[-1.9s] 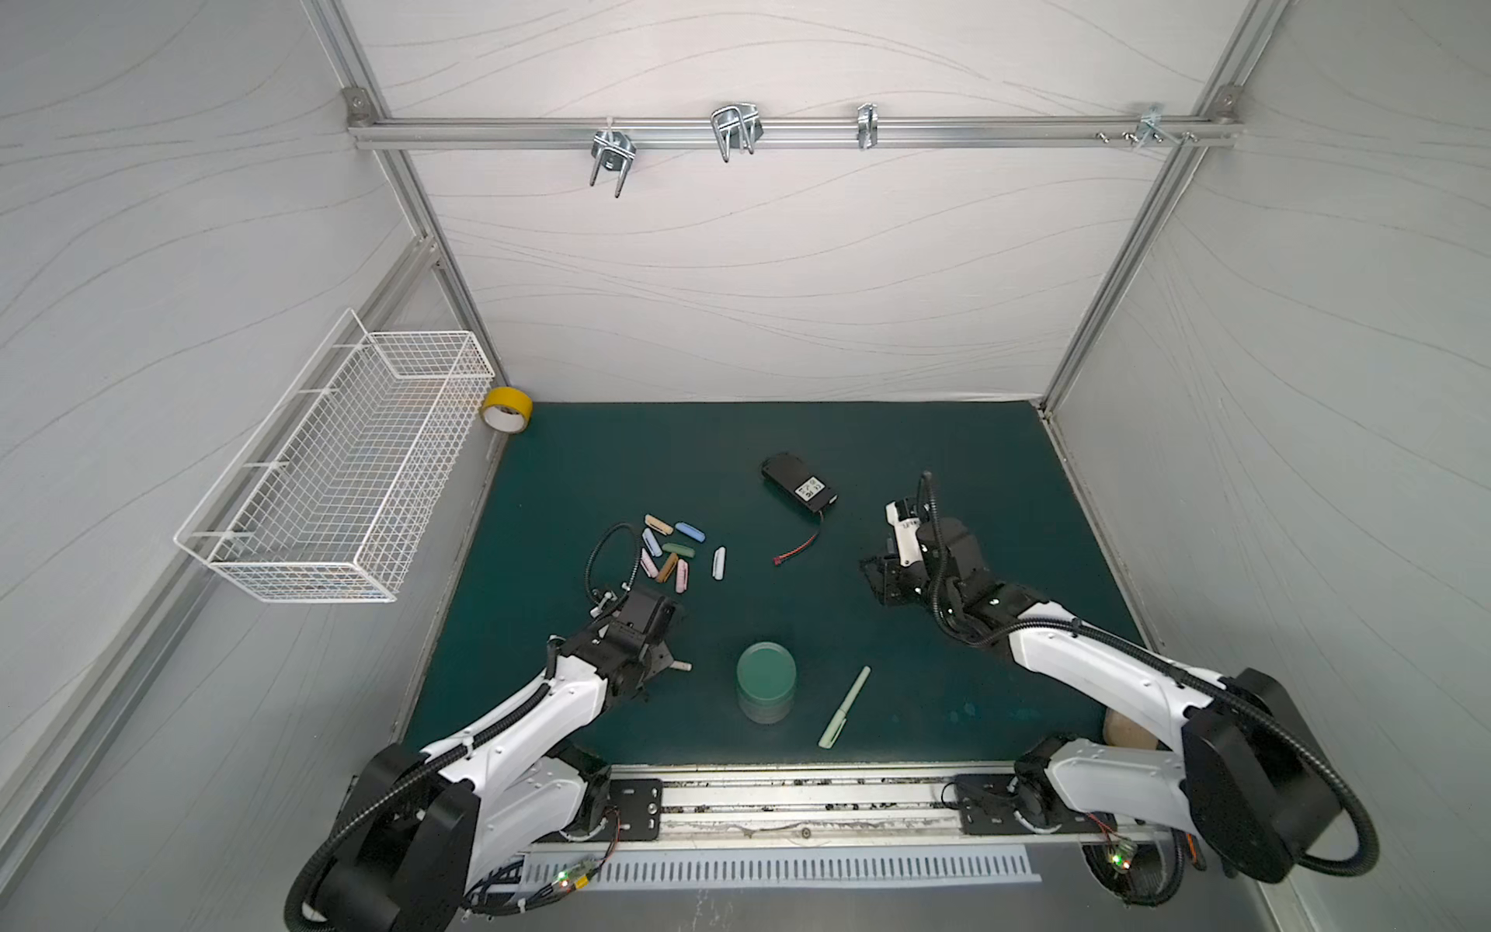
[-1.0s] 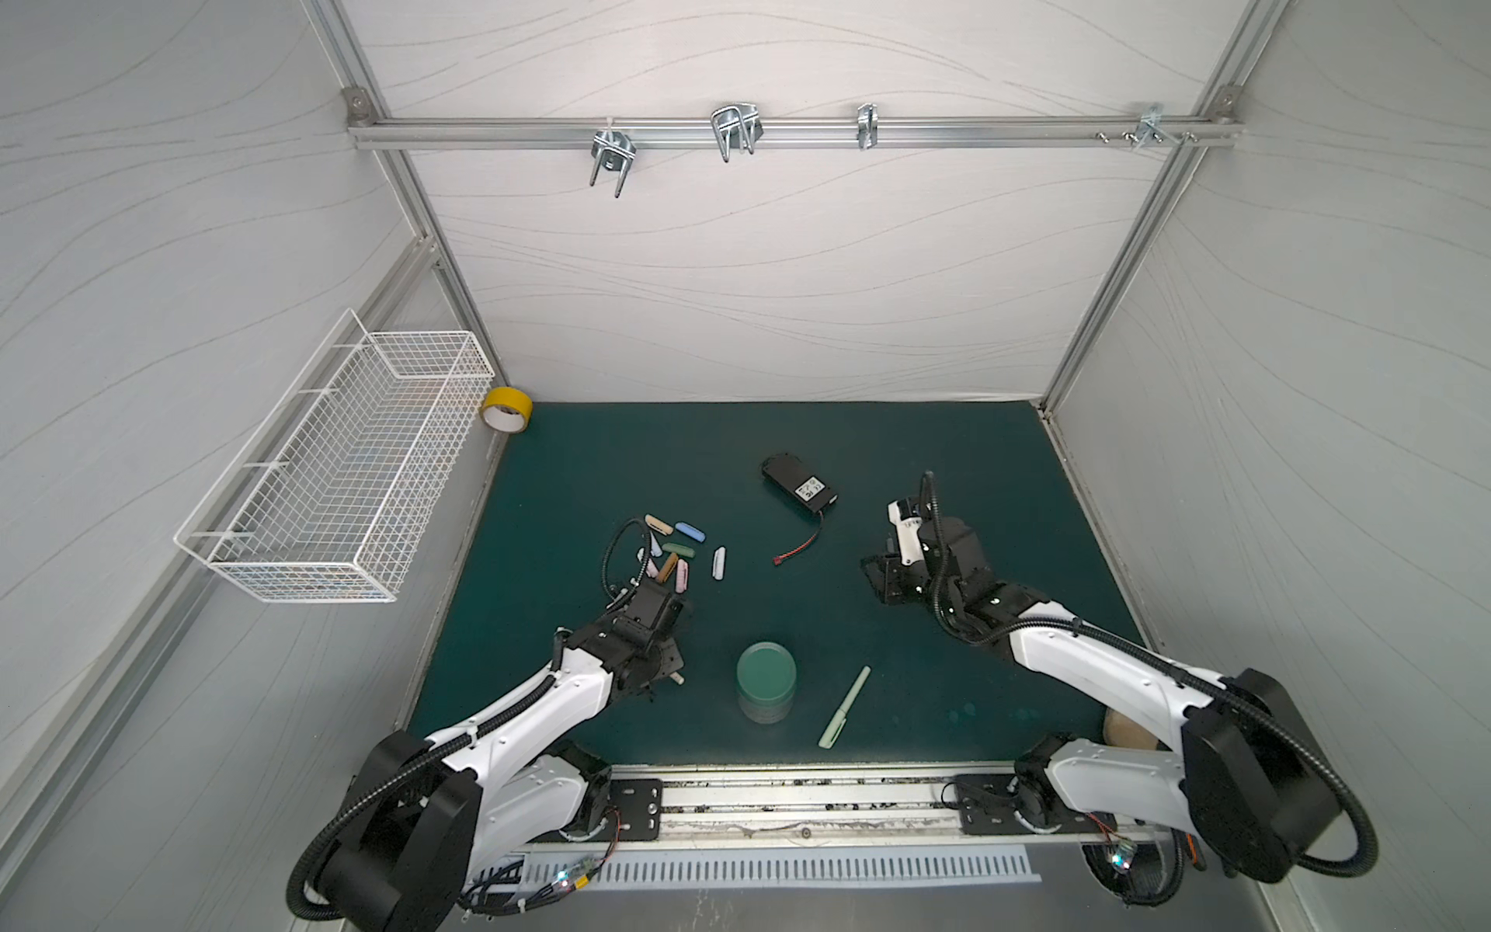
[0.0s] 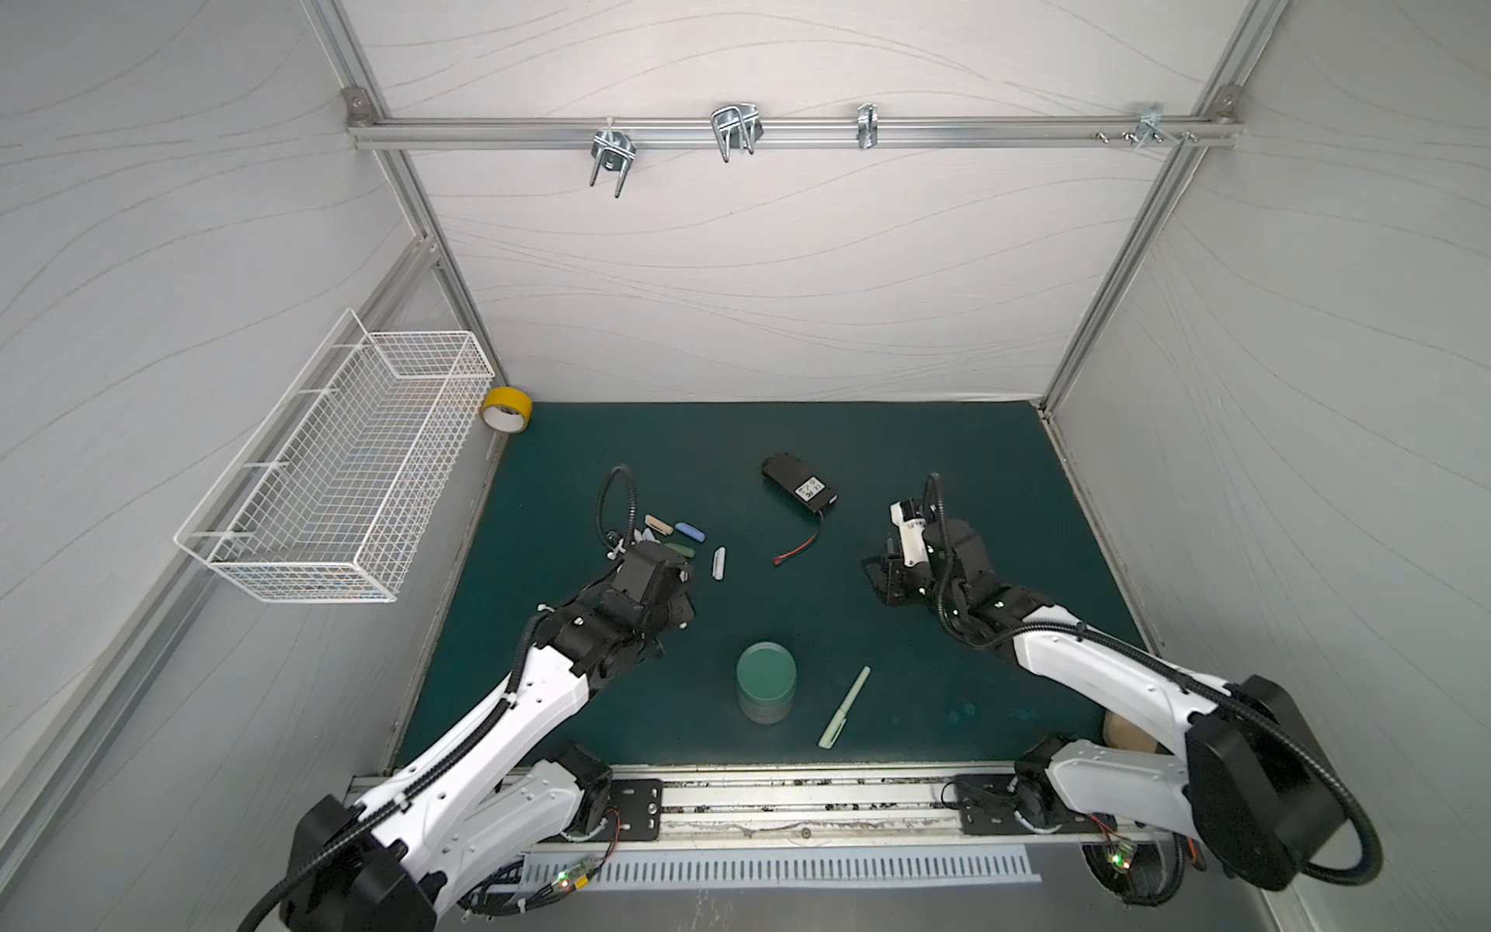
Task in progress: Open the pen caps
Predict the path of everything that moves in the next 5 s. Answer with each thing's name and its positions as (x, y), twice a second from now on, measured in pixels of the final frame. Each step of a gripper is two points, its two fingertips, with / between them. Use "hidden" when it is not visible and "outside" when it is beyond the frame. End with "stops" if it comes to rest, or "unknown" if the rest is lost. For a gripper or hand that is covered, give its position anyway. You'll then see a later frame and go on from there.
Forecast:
beige pen body: hidden (727, 527) (751, 532) (775, 537) (794, 541) (802, 543) (806, 547) (804, 562) (790, 585) (782, 597) (780, 597)
beige pen cap: hidden (715, 482) (743, 488) (771, 493) (793, 497) (802, 499) (804, 503) (797, 522) (778, 542) (767, 553) (766, 555)
left gripper: (680, 627)/(694, 615) (724, 552)/(734, 541) (749, 552)/(756, 540) (773, 552)/(779, 539) (792, 554)/(798, 540) (801, 558)/(808, 544) (803, 559)/(810, 544) (794, 562)/(806, 541) (783, 567)/(796, 542) (771, 569)/(784, 544) (769, 567)/(778, 547)
right gripper: (878, 594)/(862, 564) (860, 601)/(848, 576) (842, 592)/(831, 567) (824, 583)/(814, 559) (807, 579)/(802, 557) (798, 580)/(800, 562) (802, 582)/(805, 565) (804, 596)/(808, 585) (794, 615)/(798, 603) (787, 622)/(792, 610) (785, 617)/(787, 598)

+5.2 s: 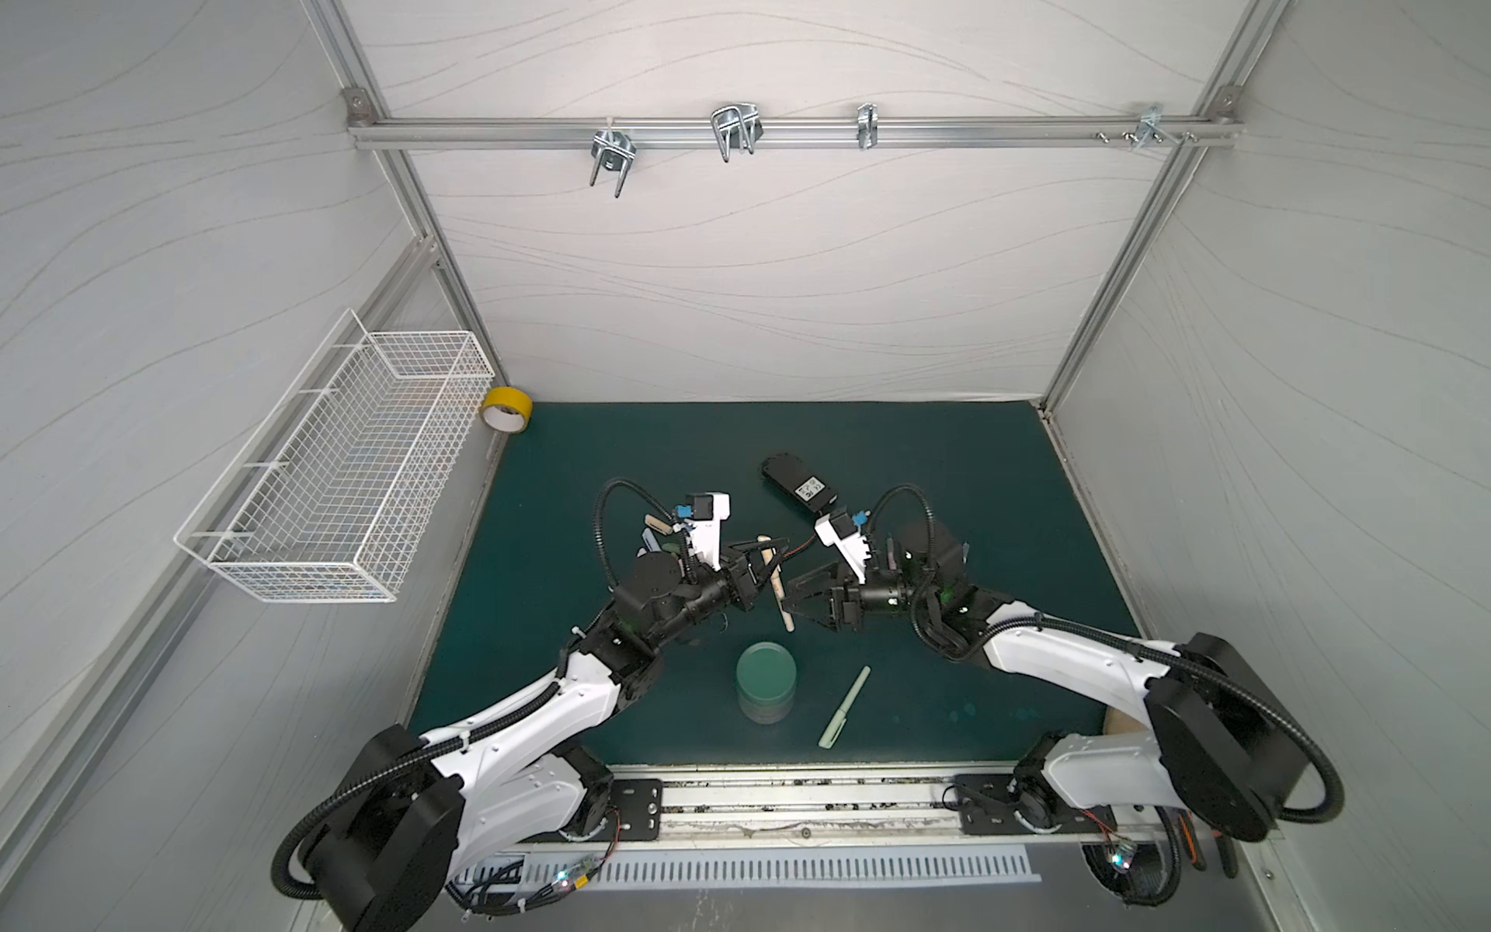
beige pen body: (780, 596) (782, 598) (780, 596) (780, 592) (779, 592) (793, 596) (823, 586) (862, 560) (883, 567) (904, 573) (904, 573)
beige pen cap: (767, 555) (768, 557) (756, 558) (750, 562) (748, 562) (725, 550) (704, 541) hidden hidden hidden hidden
left gripper: (771, 566)/(778, 548) (770, 566)/(777, 549) (755, 564)/(760, 548) (748, 566)/(752, 550) (746, 566)/(751, 550) (723, 558)/(728, 543) (693, 562)/(699, 549) (667, 589)/(677, 577) (647, 596)/(659, 582) (627, 603)/(641, 587) (627, 602)/(645, 583)
right gripper: (785, 613)/(785, 589) (779, 605)/(784, 587) (776, 601)/(780, 587) (775, 599)/(778, 585) (774, 597)/(778, 585) (793, 603)/(798, 592) (826, 596)/(832, 587) (861, 572)/(868, 565) (879, 578)/(887, 571) (897, 585)/(906, 578) (897, 587)/(910, 580)

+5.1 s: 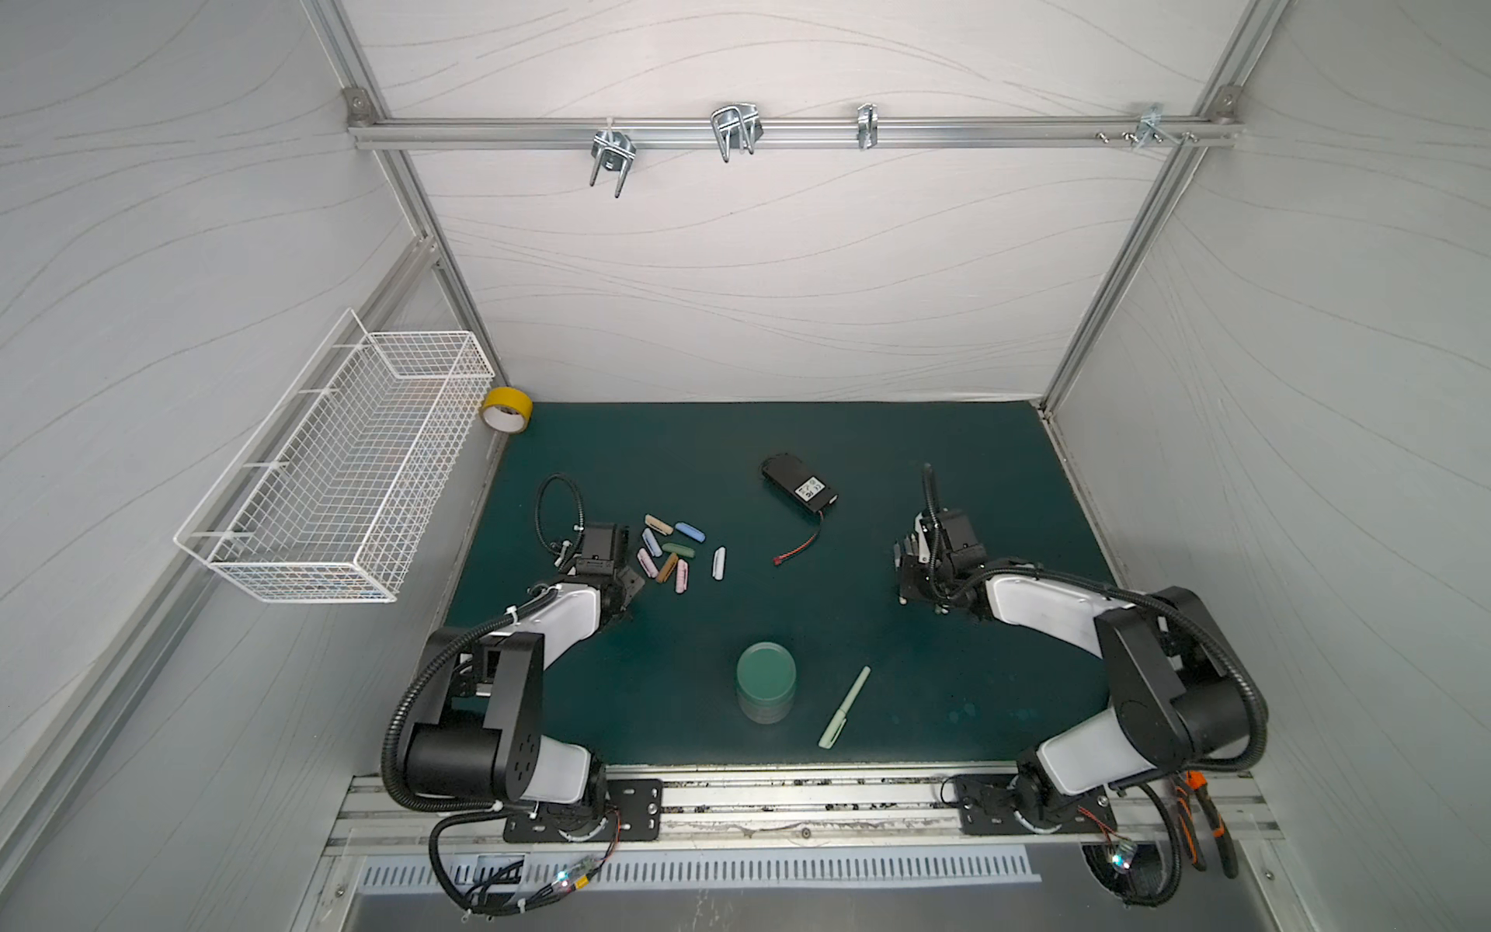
light green pen body: (850, 699) (850, 699) (850, 699) (850, 699) (850, 699) (850, 699) (850, 699) (851, 700) (853, 701) (855, 676) (856, 610)
light green pen cap: (832, 732) (832, 732) (832, 732) (832, 732) (832, 732) (832, 732) (832, 732) (832, 732) (829, 730) (824, 697) (821, 614)
left gripper: (627, 601)/(645, 582) (645, 596)/(665, 574) (683, 603)/(699, 578) (699, 623)/(711, 597) (711, 638)/(722, 615) (715, 634)/(729, 613) stops
right gripper: (897, 587)/(911, 580) (895, 570)/(896, 549) (890, 585)/(871, 560) (886, 634)/(862, 615) (895, 671)/(874, 657) (892, 669)/(869, 655) (874, 692)/(850, 678) (865, 697)/(848, 687) (862, 697)/(851, 690) (867, 673)/(858, 666) (871, 613)/(864, 603)

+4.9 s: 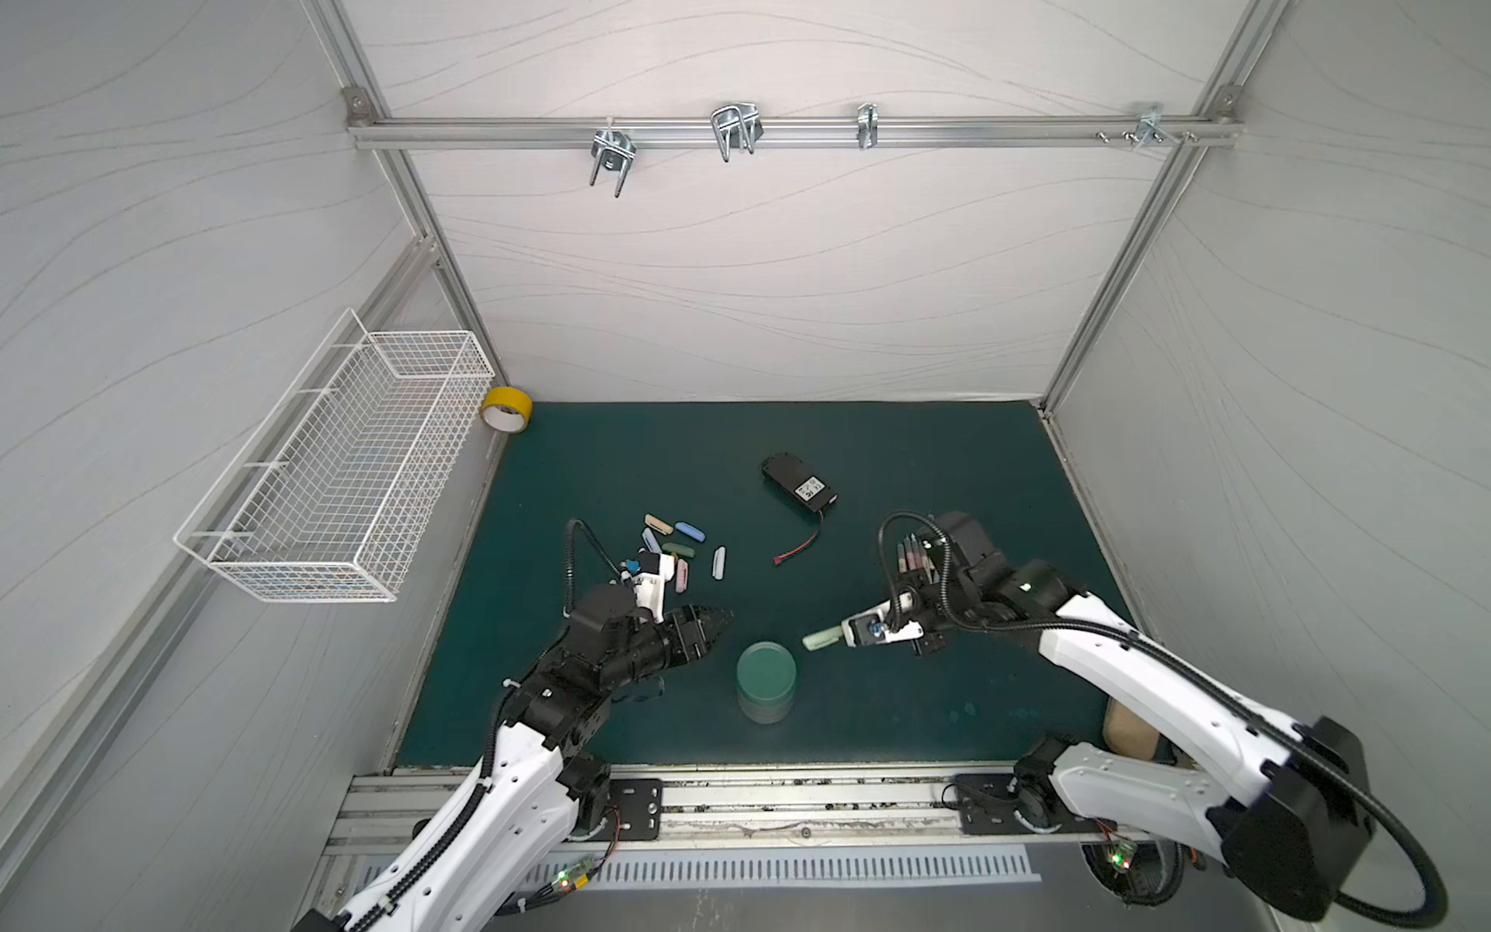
light green pen body: (860, 627) (841, 545) (839, 550) (821, 580) (801, 601) (792, 610) (786, 611) (795, 596) (831, 585) (855, 579) (850, 580)
light green pen cap: (822, 638) (814, 515) (823, 512) (804, 542) (780, 561) (769, 572) (762, 576) (733, 557) (698, 558) (694, 588) (693, 592)
left gripper: (715, 634)/(729, 613) (719, 597)/(729, 570) (726, 572)/(738, 547) (740, 575)/(751, 552) (761, 578)/(770, 558) (769, 583)/(778, 564) (760, 582)/(767, 565) (732, 564)/(738, 549) (700, 566)/(708, 554) (691, 596)/(708, 584) (665, 598)/(682, 580)
right gripper: (876, 627)/(869, 617) (851, 561)/(846, 548) (846, 571)/(843, 560) (827, 600)/(826, 588) (806, 619)/(806, 608) (796, 628)/(796, 617) (791, 627)/(791, 616) (803, 615)/(804, 603) (837, 606)/(841, 595) (855, 601)/(867, 593) (868, 601)/(882, 592)

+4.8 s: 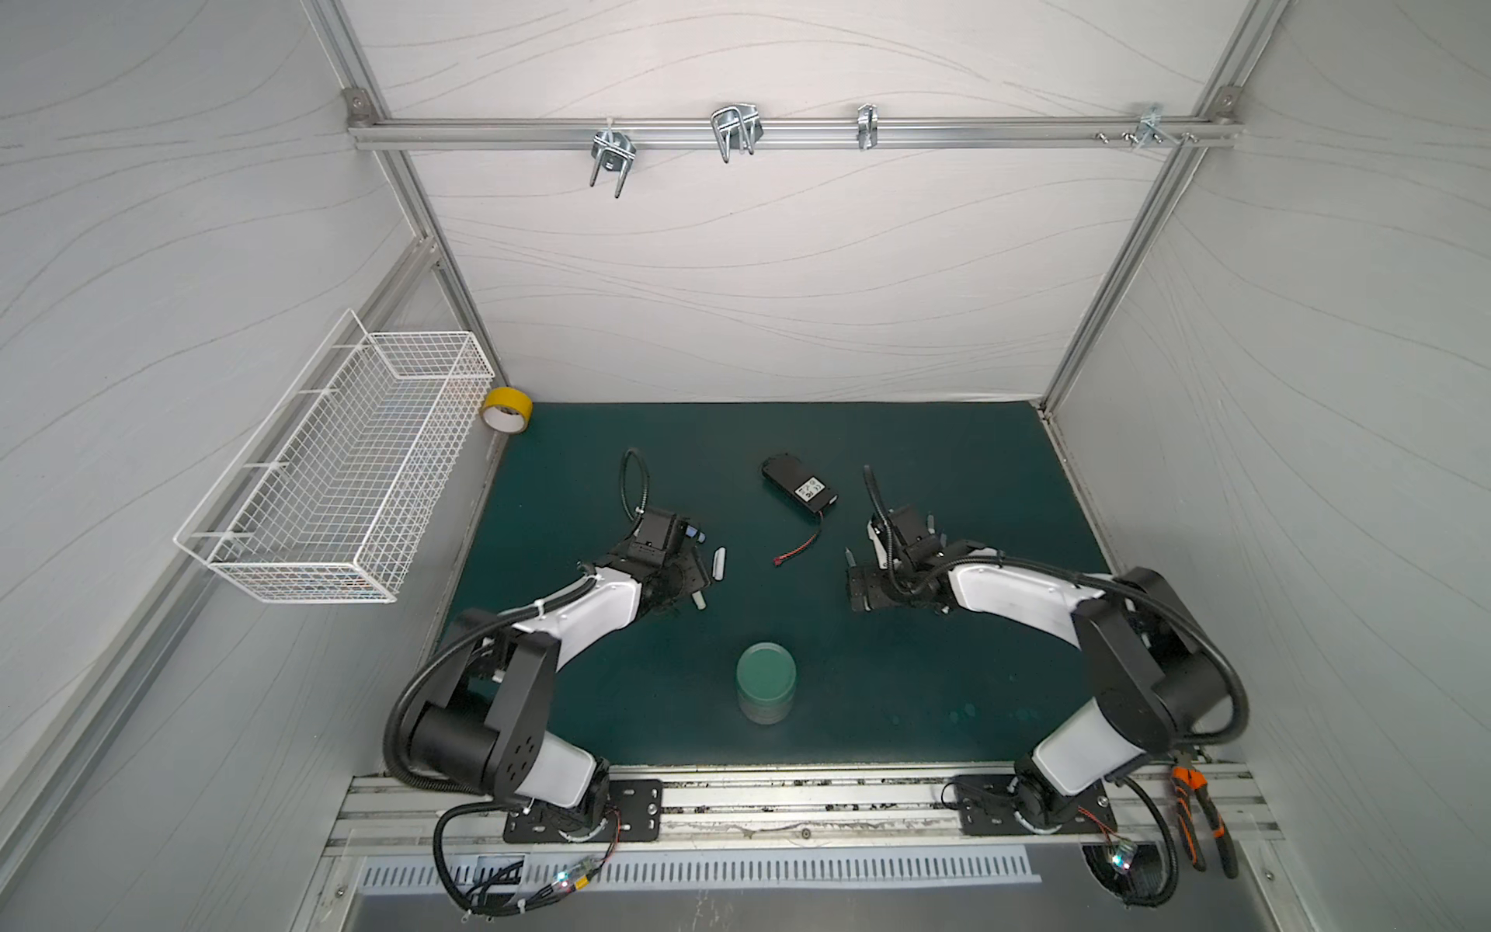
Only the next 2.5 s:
left gripper: (685, 599)/(708, 582) (635, 596)/(644, 577) (585, 592)/(579, 572) (562, 578)/(552, 557) stops
right gripper: (848, 603)/(867, 599) (899, 597)/(906, 582) (950, 591)/(945, 565) (951, 576)/(941, 543) (929, 585)/(920, 552) (946, 559)/(939, 529)

